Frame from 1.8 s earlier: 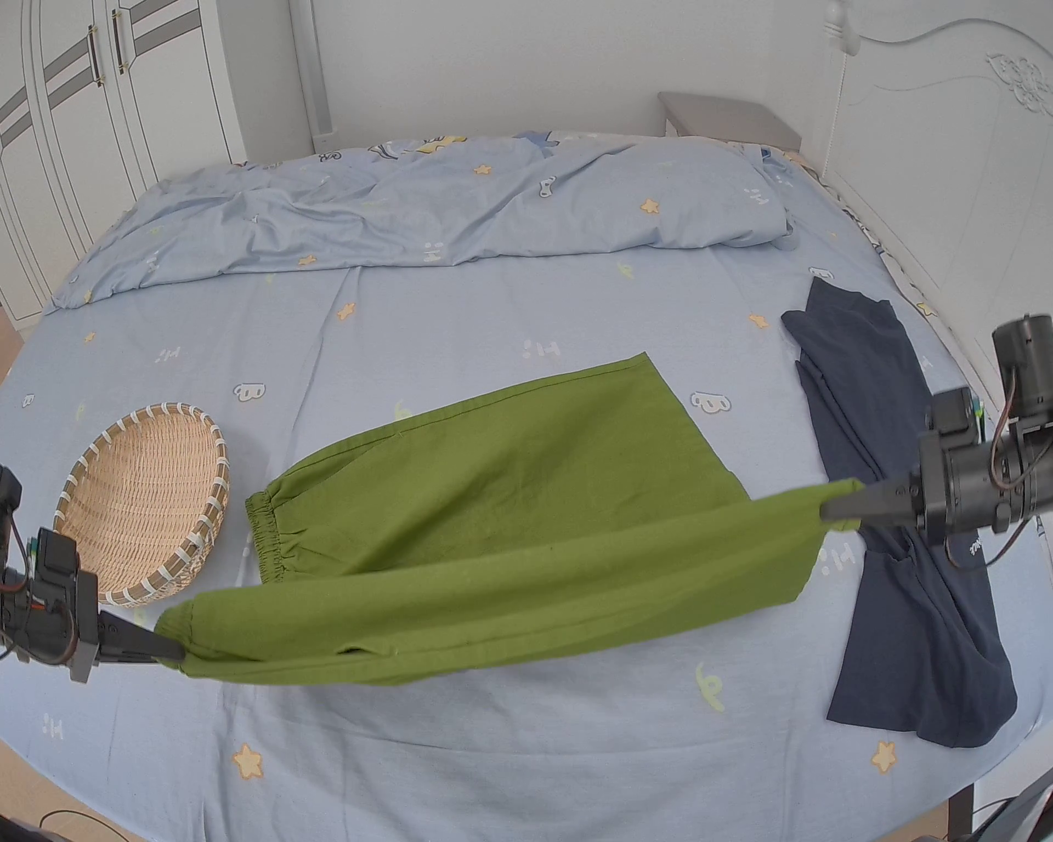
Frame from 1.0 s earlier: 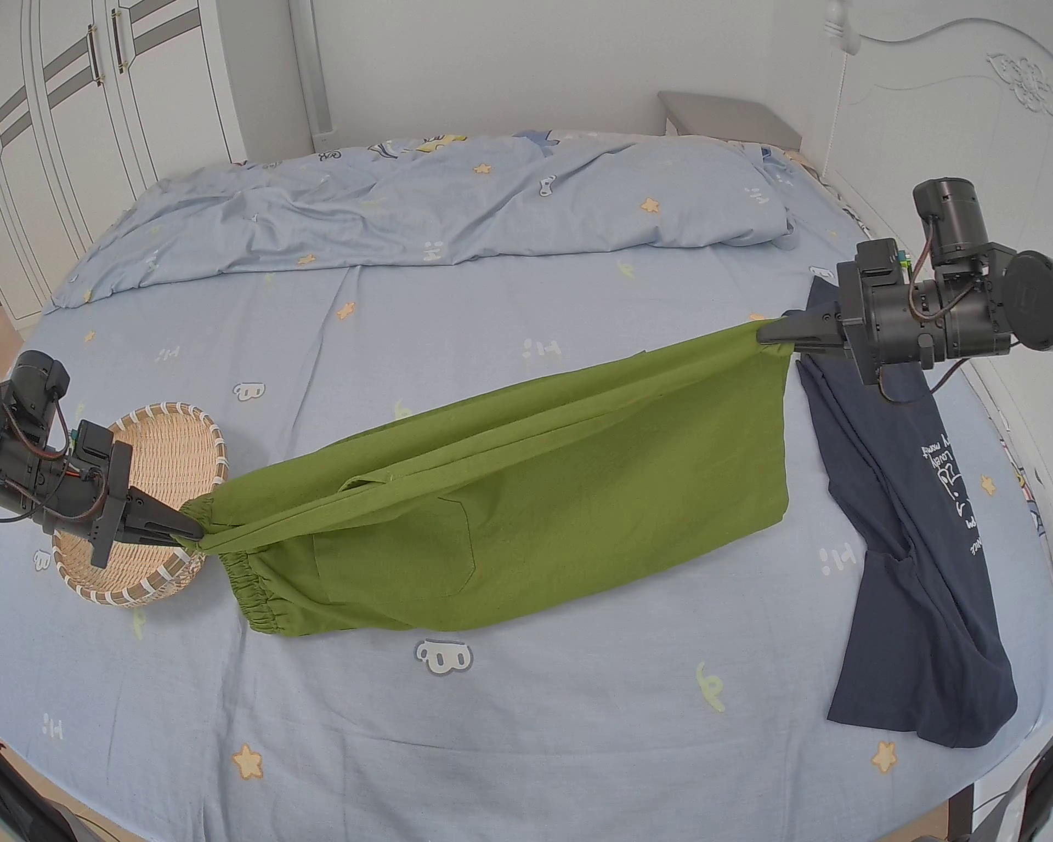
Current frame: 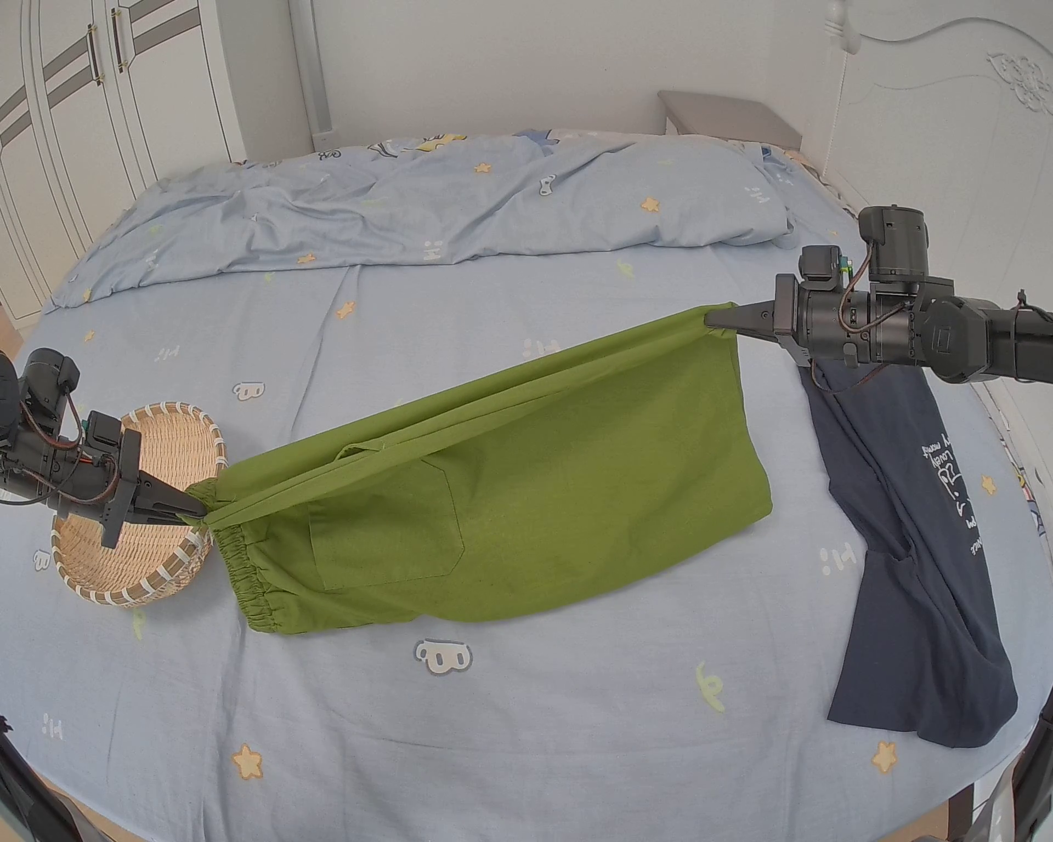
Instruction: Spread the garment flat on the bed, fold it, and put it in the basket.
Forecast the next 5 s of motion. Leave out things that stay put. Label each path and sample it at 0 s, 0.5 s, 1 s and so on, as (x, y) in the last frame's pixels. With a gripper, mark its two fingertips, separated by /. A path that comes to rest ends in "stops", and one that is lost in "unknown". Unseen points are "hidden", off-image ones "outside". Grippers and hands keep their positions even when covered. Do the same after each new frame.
green shorts: (510, 477) (494, 493) stops
robot's left gripper: (192, 514)/(195, 508) (190, 511)/(193, 506) (186, 529)/(218, 479) (211, 540)/(245, 494) (264, 514)/(299, 464) (289, 461)/(320, 409) (291, 431)/(322, 379) (283, 411)/(314, 356) (275, 438)/(305, 383) (227, 586)/(253, 544) (221, 591)/(250, 560)
robot's right gripper: (714, 318)/(717, 321) (708, 323)/(716, 328) (678, 336)/(716, 362) (714, 365)/(747, 390) (742, 355)/(771, 387) (750, 351)/(778, 382) (750, 348)/(778, 379) (748, 348)/(777, 379) (755, 339)/(782, 371) (764, 327)/(790, 359) (766, 324)/(791, 356)

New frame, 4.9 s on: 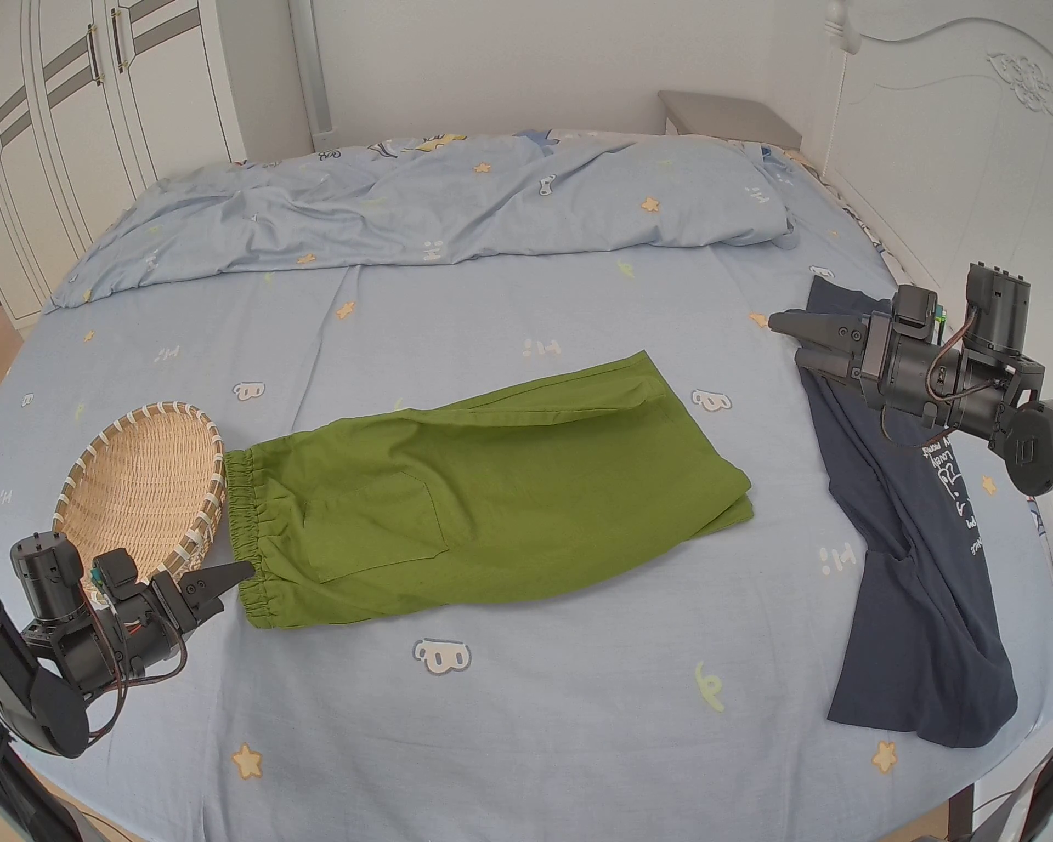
robot's left gripper: (215, 595)/(244, 562) (251, 604)/(281, 574) (259, 566)/(283, 531) (254, 597)/(270, 561) (251, 578)/(268, 543) (266, 560)/(283, 523) (273, 542)/(275, 537) (274, 524)/(276, 518) (271, 512)/(273, 506) stops
robot's right gripper: (766, 324)/(791, 356) (765, 324)/(790, 356) (763, 325)/(789, 357) (763, 325)/(789, 357) (763, 326)/(789, 358) (764, 325)/(789, 357) (769, 331)/(795, 364) (771, 412)/(806, 443) (724, 451)/(756, 479) (702, 468)/(734, 499) (694, 466)/(719, 503)

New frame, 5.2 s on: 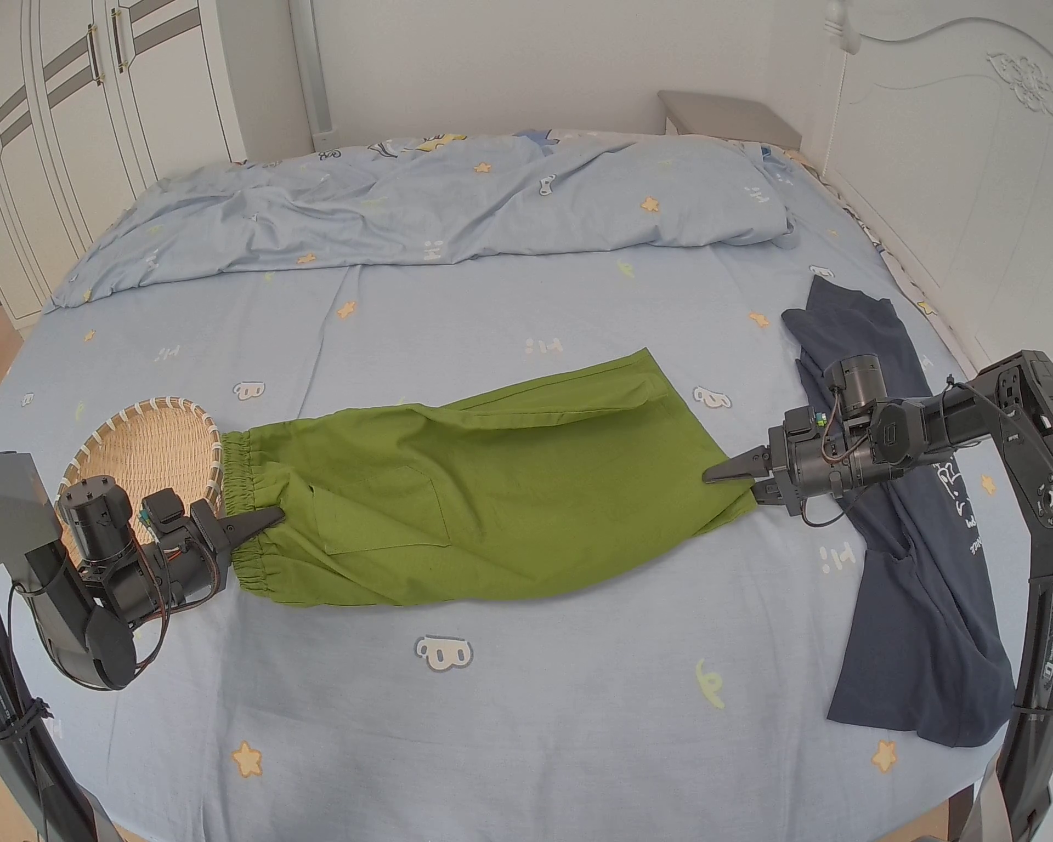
green shorts: (484, 490) (490, 495) (500, 539) (513, 636) (510, 663) (518, 663) stops
robot's left gripper: (272, 513)/(274, 508) (275, 529)/(277, 522) (255, 539)/(258, 532) (242, 614)/(245, 609) (245, 633)/(249, 629) (259, 624)/(262, 621) (261, 624)/(265, 620) (260, 621)/(264, 618) (261, 622)/(265, 619) stops
robot's right gripper: (702, 478)/(714, 496) (719, 494)/(721, 497) (770, 572)/(772, 576) (776, 719)/(778, 719) (760, 767)/(777, 761) (786, 643)/(817, 632) (762, 517)/(799, 508) (702, 566)/(744, 549) (684, 570)/(726, 554) (708, 562)/(710, 561) (752, 556)/(754, 556)

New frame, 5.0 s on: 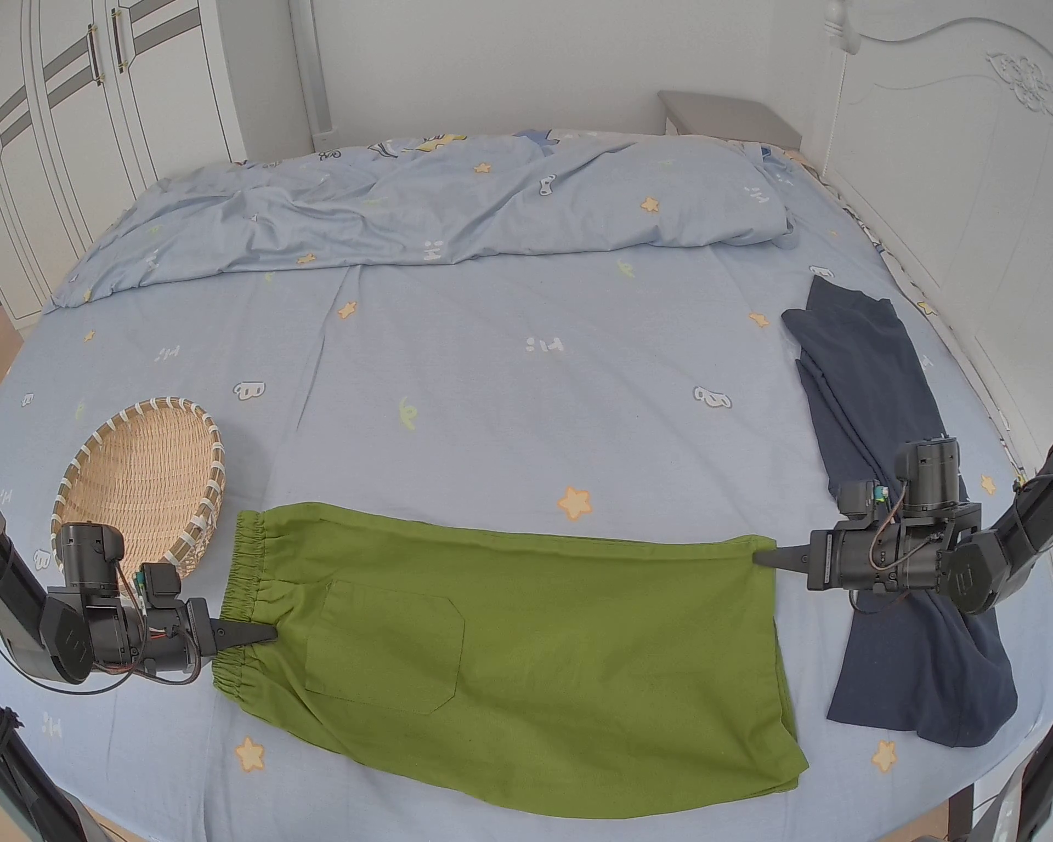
green shorts: (523, 658) (526, 659) (523, 656) (492, 666) (454, 669) (440, 662) (480, 662) (520, 661) (551, 668) (565, 684) (568, 687)
robot's left gripper: (264, 629)/(268, 626) (266, 633)/(270, 630) (268, 635)/(272, 632) (251, 647)/(256, 643) (165, 596)/(170, 593) (178, 587)/(186, 586) (270, 531)/(281, 534) (433, 572)/(449, 578) (519, 612)/(537, 619) (595, 597)/(738, 625) (549, 557)/(661, 542)
robot's right gripper: (752, 556)/(754, 556) (766, 550)/(769, 550) (738, 547)/(778, 546) (753, 527)/(793, 529) (768, 509)/(807, 513) stops

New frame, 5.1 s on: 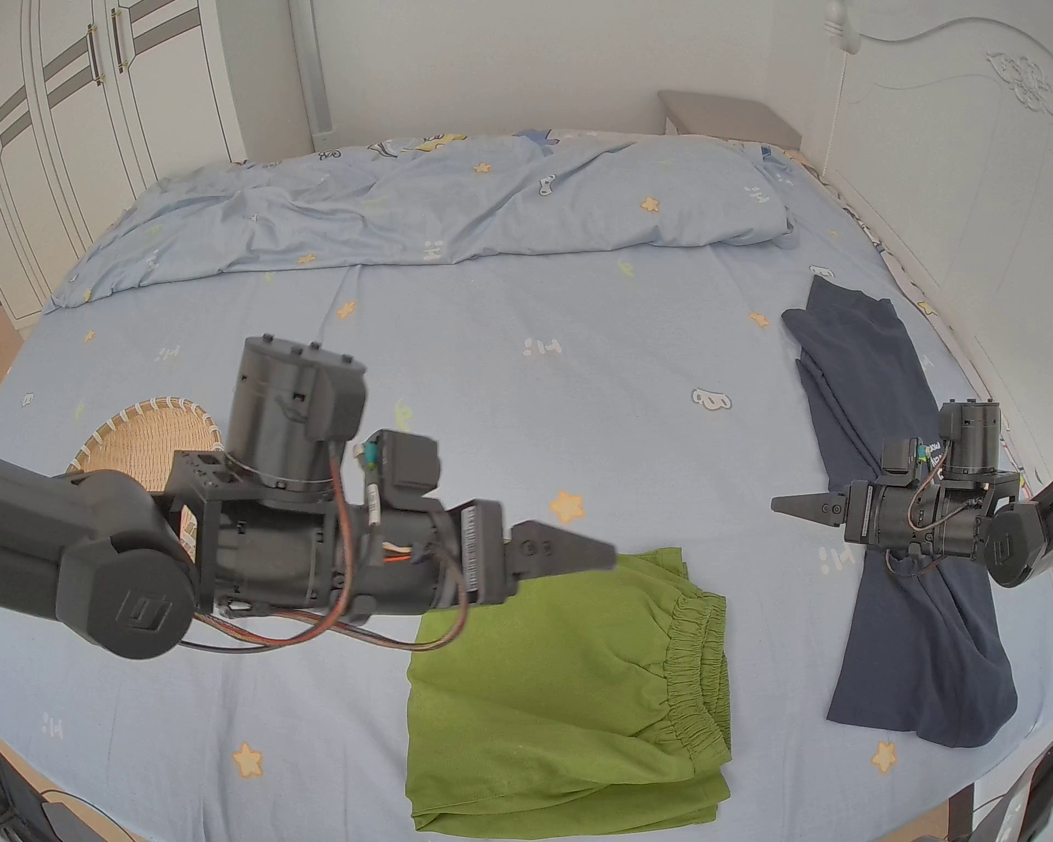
green shorts: (568, 687) (568, 687) (568, 687) (573, 685) (539, 653) (499, 611) (460, 568) (449, 557) (439, 550) (364, 469) (299, 446)
robot's left gripper: (513, 567)/(607, 546) (394, 656)/(445, 643) (447, 708)/(502, 695) (496, 700)/(525, 688) (479, 652)/(484, 649) (420, 554)/(425, 552) (400, 516)/(405, 513) (402, 517)/(407, 515) (424, 533)/(429, 533) (349, 417)/(354, 415) (231, 339)/(235, 335)
robot's right gripper: (769, 505)/(810, 509) (771, 499)/(811, 502) (773, 493)/(813, 495) (773, 493)/(813, 495) (787, 468)/(827, 483) (783, 458)/(824, 476) (776, 464)/(817, 481) stops

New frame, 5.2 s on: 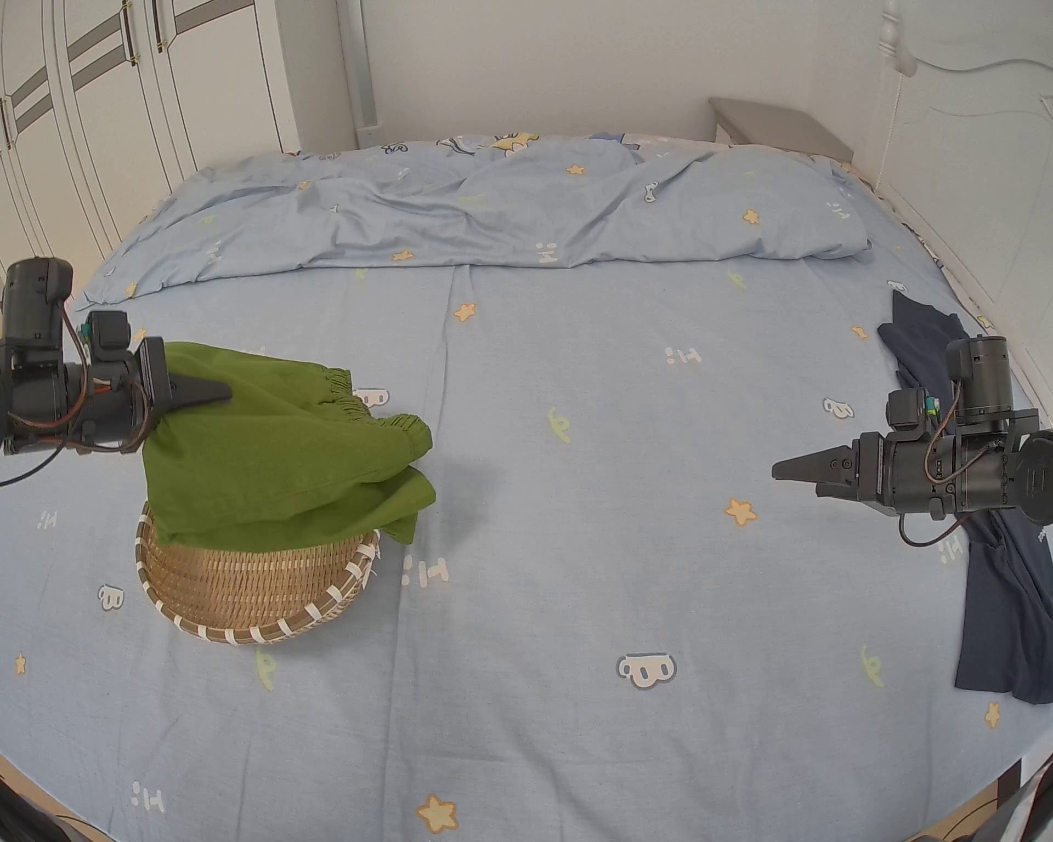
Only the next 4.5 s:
green shorts: (276, 452) (268, 496) (271, 510) stops
robot's left gripper: (219, 391)/(223, 387) (203, 515)/(207, 511) (226, 559)/(230, 556) (210, 581)/(258, 548) (152, 524)/(218, 484) (69, 538)/(140, 500) outside/(33, 648) (29, 698)/(91, 722) (46, 705)/(121, 746) (47, 706)/(122, 747)
robot's right gripper: (770, 472)/(812, 488) (755, 486)/(800, 498) (746, 495)/(792, 504) (746, 495)/(793, 503) (781, 472)/(831, 474) (896, 587)/(940, 554) (953, 702)/(991, 649) (960, 759)/(1004, 692) (995, 702)/(1051, 661) (995, 702)/(1049, 664)

